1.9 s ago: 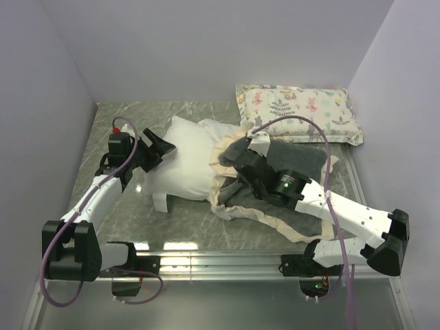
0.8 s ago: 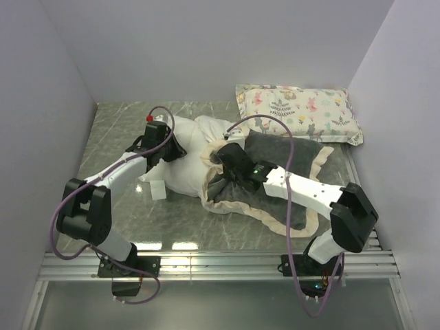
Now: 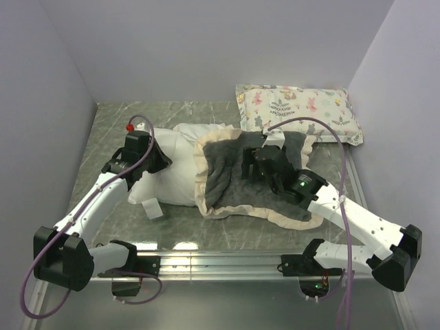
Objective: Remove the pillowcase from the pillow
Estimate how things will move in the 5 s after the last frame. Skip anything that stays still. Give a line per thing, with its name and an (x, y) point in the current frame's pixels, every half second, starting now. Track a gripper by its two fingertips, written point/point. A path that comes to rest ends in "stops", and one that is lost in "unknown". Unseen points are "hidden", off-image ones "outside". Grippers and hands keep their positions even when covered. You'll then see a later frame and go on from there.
white pillow: (209, 170) (206, 170) (191, 168) (190, 174) (194, 178) (195, 179) (187, 178) (191, 180) (197, 181) (198, 179) (199, 178)
grey ruffled pillowcase: (252, 174) (249, 172) (242, 164) (237, 172) (236, 181) (239, 181) (236, 170) (243, 176) (250, 185) (255, 182) (258, 184)
robot's left gripper: (170, 162)/(170, 162) (167, 162)/(167, 162) (139, 149)/(139, 149) (143, 168)/(143, 168) (142, 167)/(142, 167) (141, 164)/(141, 164) (136, 161)/(136, 161) (148, 168)/(148, 168) (153, 173)/(153, 173) (150, 172)/(150, 172) (151, 170)/(151, 170)
robot's right gripper: (243, 165)/(265, 164) (239, 165)/(251, 164) (279, 146)/(279, 146) (270, 155)/(274, 156) (217, 190)/(239, 184) (233, 193)/(233, 193) (273, 172)/(273, 172) (239, 155)/(262, 151) (174, 150)/(194, 138) (235, 135)/(235, 135) (251, 131)/(260, 131)

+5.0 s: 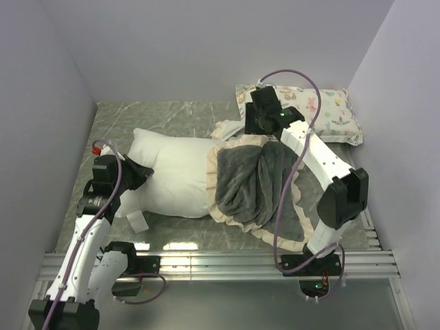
white pillow: (199, 178) (197, 175) (197, 175) (196, 180) (207, 188) (209, 188) (210, 186) (207, 181) (198, 175) (189, 172) (188, 173)
grey ruffled pillowcase: (258, 184) (257, 183) (256, 180) (250, 183) (264, 181) (264, 178) (263, 173) (255, 169) (253, 163) stops
robot's left gripper: (151, 170)/(151, 170) (151, 166)/(151, 166) (151, 165)/(151, 165) (142, 155)/(142, 155) (136, 138)/(153, 129) (144, 141)/(160, 135) (174, 170)/(192, 165) (182, 163)/(182, 163) (151, 154)/(151, 154) (142, 146)/(160, 139) (179, 168)/(203, 170)
robot's right gripper: (247, 130)/(261, 130) (232, 166)/(256, 159) (227, 222)/(250, 211) (233, 193)/(233, 193) (229, 146)/(229, 146) (209, 131)/(222, 130) (223, 120)/(244, 117) (235, 167)/(249, 163) (276, 147)/(276, 147) (267, 161)/(267, 161) (258, 166)/(268, 166)

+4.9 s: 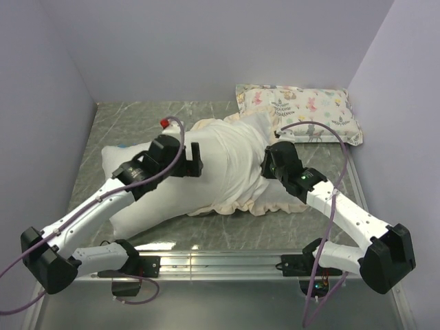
white pillow: (188, 173) (188, 173) (188, 172) (191, 172) (191, 177) (190, 181) (190, 186) (190, 183) (193, 174) (196, 167) (180, 162)
grey ruffled pillowcase: (253, 165) (252, 163) (250, 161) (247, 155) (251, 161) (254, 167) (266, 170) (271, 183) (266, 191) (260, 195) (251, 182)
robot's left gripper: (177, 163)/(202, 164) (192, 169)/(192, 169) (186, 161)/(186, 161) (177, 156)/(177, 156) (185, 175)/(185, 175) (191, 181)/(191, 181) (186, 182)/(186, 182) (177, 173)/(177, 173) (178, 156)/(178, 156) (178, 148)/(178, 148) (151, 141)/(151, 141)
robot's right gripper: (261, 166)/(264, 166) (234, 185)/(252, 181) (247, 194)/(247, 194) (283, 164)/(283, 164) (266, 146)/(286, 147) (222, 144)/(240, 140) (269, 132)/(269, 132) (282, 140)/(282, 140) (243, 165)/(262, 162) (223, 203)/(244, 194) (251, 193)/(251, 193)

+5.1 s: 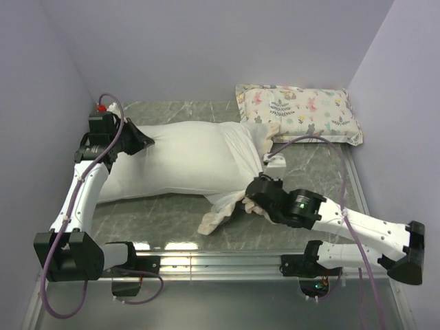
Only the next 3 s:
white pillow: (173, 160) (158, 167) (152, 166) (141, 164) (152, 167) (157, 168) (157, 168)
grey ruffled pillowcase: (247, 177) (266, 174) (290, 169) (312, 166) (310, 174) (308, 179) (307, 179)
robot's left gripper: (152, 141)/(152, 141) (136, 139)/(136, 139) (135, 139)/(135, 139) (138, 137)/(138, 137) (147, 149)/(147, 149) (151, 153)/(165, 147) (149, 157)/(169, 157)
robot's right gripper: (260, 189)/(260, 189) (297, 167)/(297, 167) (337, 135)/(337, 135) (345, 118)/(345, 118) (285, 177)/(286, 177) (271, 167)/(291, 171) (271, 147)/(293, 150)

